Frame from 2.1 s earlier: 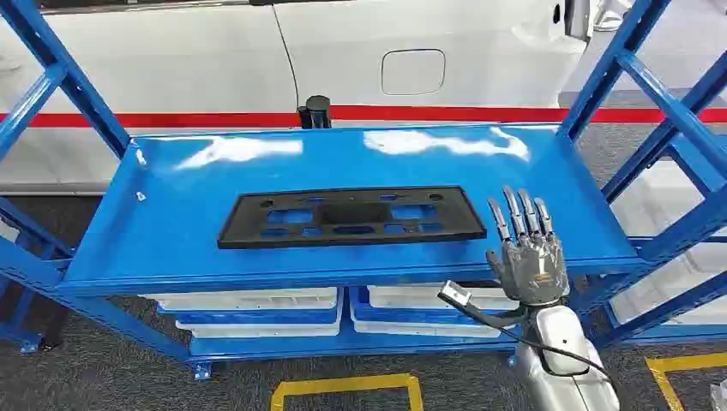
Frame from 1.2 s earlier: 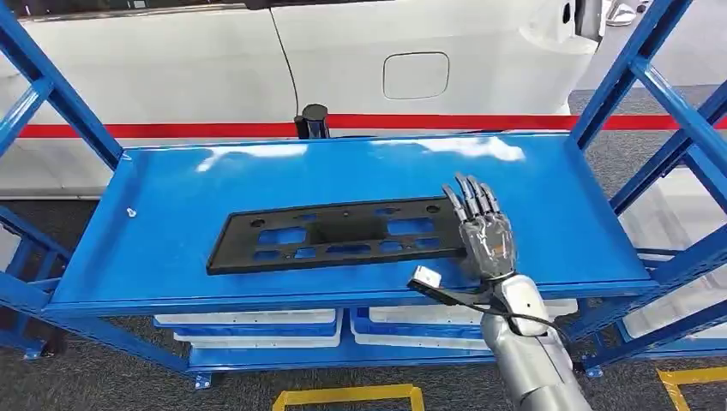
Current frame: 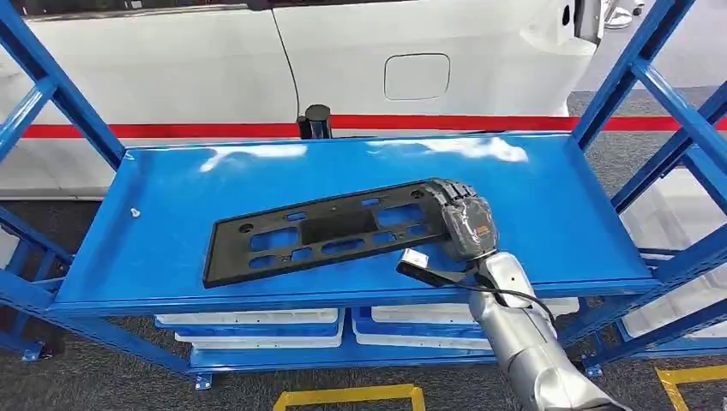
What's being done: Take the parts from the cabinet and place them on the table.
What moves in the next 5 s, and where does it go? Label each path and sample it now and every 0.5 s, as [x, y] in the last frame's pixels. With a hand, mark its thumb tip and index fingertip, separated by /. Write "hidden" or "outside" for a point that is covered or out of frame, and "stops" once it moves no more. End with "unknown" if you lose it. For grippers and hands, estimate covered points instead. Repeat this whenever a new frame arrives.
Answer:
black license plate holder: [336, 230] [330, 209] [337, 145] [533, 96] [634, 156] [652, 221] [659, 263] [670, 274] [676, 275] stops
right robot hand: [438, 223]/[425, 186] [438, 221]/[431, 197] [455, 212]/[455, 191] [501, 199]/[530, 192] [544, 228]/[573, 223] [564, 250]/[585, 244] [574, 258]/[594, 254] [600, 268]/[620, 265] [619, 274]/[640, 272] [629, 279]/[651, 278] [630, 280]/[652, 278]

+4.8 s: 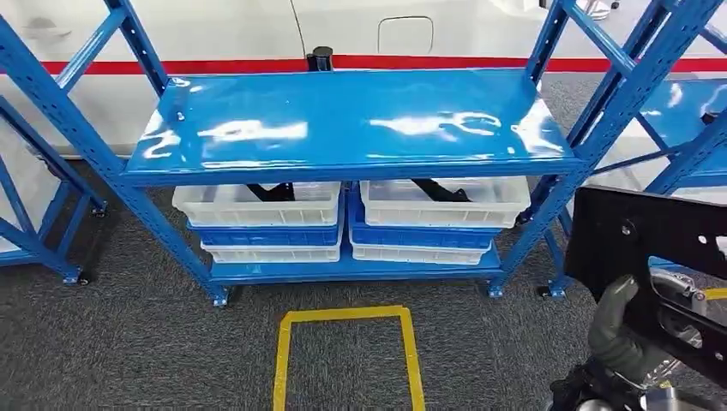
black license plate holder: [679, 278] [678, 282] [678, 266] [677, 271] [675, 268] [671, 266] [668, 260] [671, 264] [678, 275] [686, 287] [687, 290]
right robot hand: [629, 278]/[652, 276] [630, 284]/[652, 280] [633, 268]/[655, 265] [628, 271]/[652, 265] [621, 266]/[644, 261] [611, 258]/[633, 254] [603, 250]/[626, 245] [614, 257]/[638, 252] [637, 274]/[661, 269] [660, 292]/[685, 286] [664, 296]/[688, 291]

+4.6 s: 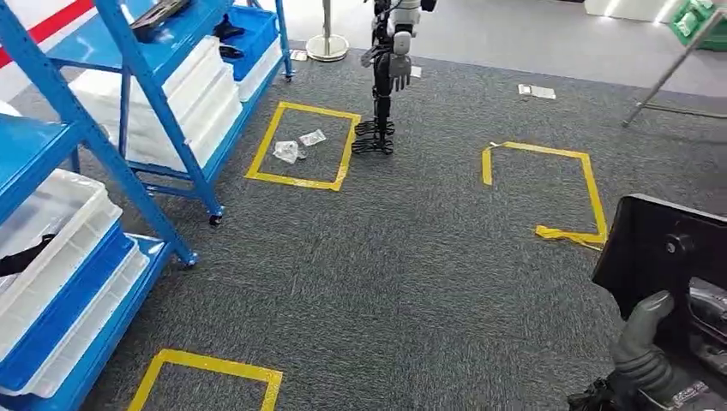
right robot hand: [665, 295]/[689, 290] [663, 297]/[688, 291] [662, 298]/[686, 293] [660, 292]/[684, 287] [658, 293]/[682, 288] [654, 292]/[678, 288] [654, 295]/[677, 291] [654, 295]/[677, 292] [654, 292]/[677, 291] [652, 290]/[674, 288] [644, 289]/[665, 286]
human hand on the left: outside outside outside outside [653, 25]/[658, 31] [574, 11]/[578, 15] outside outside outside outside outside

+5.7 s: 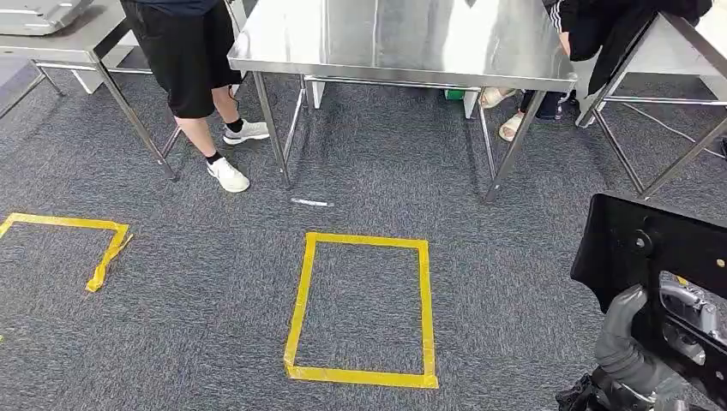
black license plate holder: [677, 285] [675, 286] [673, 285] [672, 286] [672, 290] [670, 291] [668, 287] [667, 290] [667, 287] [666, 286] [671, 265]
right robot hand: [641, 290]/[662, 286] [637, 289]/[659, 286] [632, 288]/[654, 285] [628, 287]/[650, 285] [628, 291]/[650, 288] [625, 292]/[646, 288] [618, 286]/[638, 285] [615, 288]/[637, 285] [617, 285]/[636, 282] [611, 283]/[631, 280] [625, 273]/[647, 271]
human hand on the left: outside outside [195, 7]/[199, 11] [169, 13]/[174, 19] [153, 20]/[159, 28] [140, 32]/[147, 40] [126, 68]/[133, 75] [139, 70]/[145, 78] [133, 92]/[139, 99] [112, 123]/[114, 126] [90, 157]/[85, 147]
human hand on the right: [566, 50]/[568, 59] [559, 49]/[561, 58] [545, 48]/[546, 58] [535, 54]/[536, 64] [537, 67]/[537, 79] [543, 82]/[542, 93] [537, 109]/[536, 120] [572, 126]/[570, 137] [600, 144]/[597, 156] [611, 162]/[609, 174] [626, 185]/[622, 196]

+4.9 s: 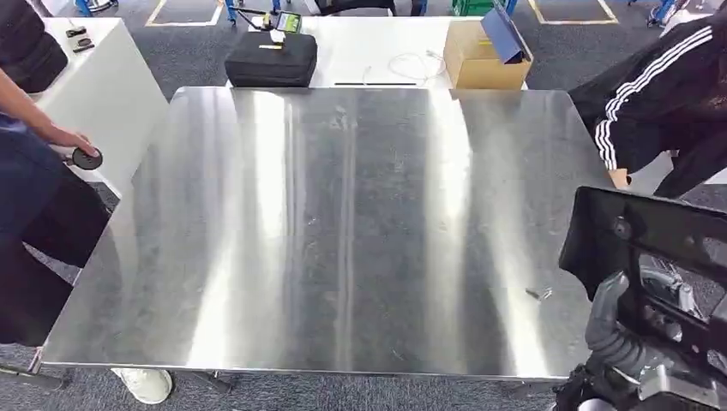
black license plate holder: [670, 279] [676, 210] [670, 187] [676, 199] [611, 159] [563, 159] [515, 158] [497, 153] [476, 178] [448, 190] [434, 188]
right robot hand: [622, 275]/[642, 272] [637, 268]/[670, 263] [688, 284]/[716, 270] [707, 290]/[725, 272] [670, 259]/[688, 241] [638, 241]/[646, 221] [606, 222]/[604, 201] [589, 218]/[584, 193] [570, 230]/[564, 207] [545, 230]/[537, 200] [533, 224]/[526, 174]
human hand on the left: [94, 152]/[89, 143] [75, 175]/[70, 162] [80, 176]/[76, 160] stops
human hand on the right: [626, 183]/[622, 194] [627, 195]/[622, 204] [636, 204]/[634, 217] [636, 204]/[634, 217] [638, 208]/[636, 220] outside outside outside [631, 196]/[628, 207] [626, 193]/[624, 203] outside

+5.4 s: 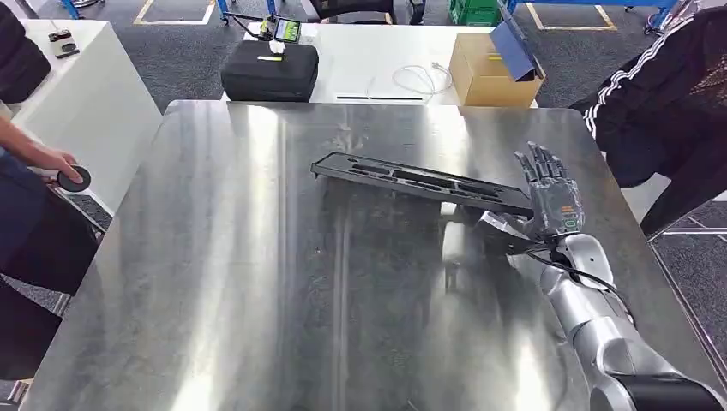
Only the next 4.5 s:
black license plate holder: [423, 186] [425, 186] [435, 173] [446, 173] [452, 181] [452, 181] [454, 182] [449, 184] [437, 176] [448, 159]
right robot hand: [524, 220]/[517, 153] [526, 217]/[520, 149] [539, 191]/[521, 124] [543, 173]/[523, 103] [543, 152]/[543, 75] [525, 179]/[548, 88] [479, 269]/[492, 163] [449, 325]/[456, 213] [446, 318]/[457, 209] [482, 321]/[463, 216]
human hand on the left: [81, 179]/[77, 162] [82, 181]/[77, 163] [83, 183]/[79, 166] [81, 183]/[77, 167] [82, 181]/[78, 166] [80, 177]/[76, 165] [79, 179]/[75, 167] [77, 182]/[72, 169] [75, 175]/[70, 162] [97, 150]/[91, 140]
human hand on the right: outside [628, 142]/[625, 154] [626, 136]/[619, 151] [626, 134]/[618, 149] outside [634, 138]/[629, 150] [626, 136]/[620, 148] [618, 135]/[611, 148] [600, 128]/[593, 142] [602, 123]/[596, 135]

